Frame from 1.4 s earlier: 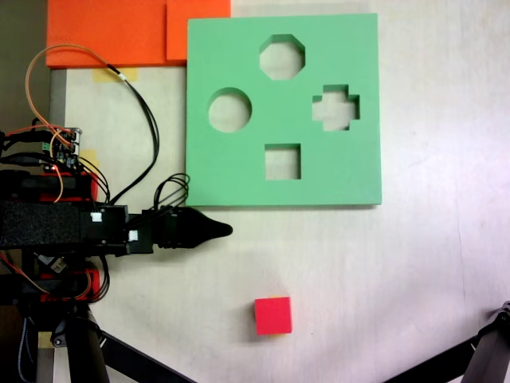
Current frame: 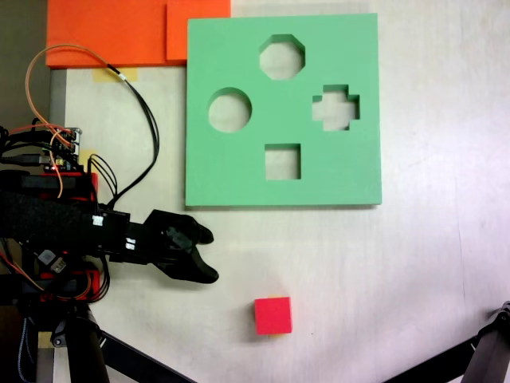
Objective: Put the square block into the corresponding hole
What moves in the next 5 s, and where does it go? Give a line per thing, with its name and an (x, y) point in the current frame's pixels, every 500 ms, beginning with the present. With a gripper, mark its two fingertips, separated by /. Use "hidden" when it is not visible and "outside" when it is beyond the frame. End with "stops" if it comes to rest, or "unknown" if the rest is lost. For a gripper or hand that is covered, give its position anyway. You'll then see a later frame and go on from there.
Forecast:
red square block: (273, 316) (273, 316) (273, 316) hidden hidden (273, 308) (257, 308) (261, 266) (281, 196) (286, 163) (283, 155)
black robot gripper: (212, 238)/(218, 277) (191, 256)/(194, 291) (205, 279)/(201, 333) (233, 287)/(231, 340) (261, 295)/(261, 347) (270, 297)/(270, 334) (255, 295)/(254, 329) (258, 253)/(257, 287) (277, 184)/(277, 218) (282, 150)/(283, 184) (279, 141)/(279, 176)

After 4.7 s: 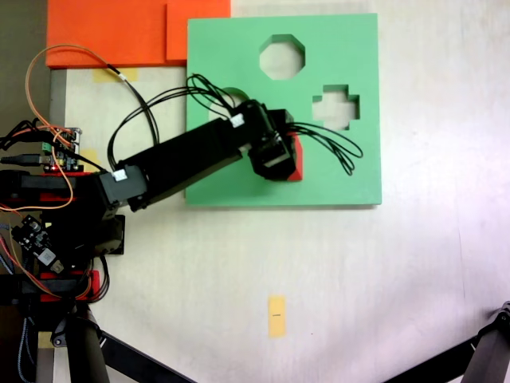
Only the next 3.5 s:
black robot gripper: (280, 144)/(281, 178) (278, 141)/(279, 176) (278, 141)/(276, 186) (265, 143)/(265, 199) (225, 165)/(240, 211) (222, 212)/(241, 239) (233, 235)/(244, 250) (230, 238)/(234, 242)

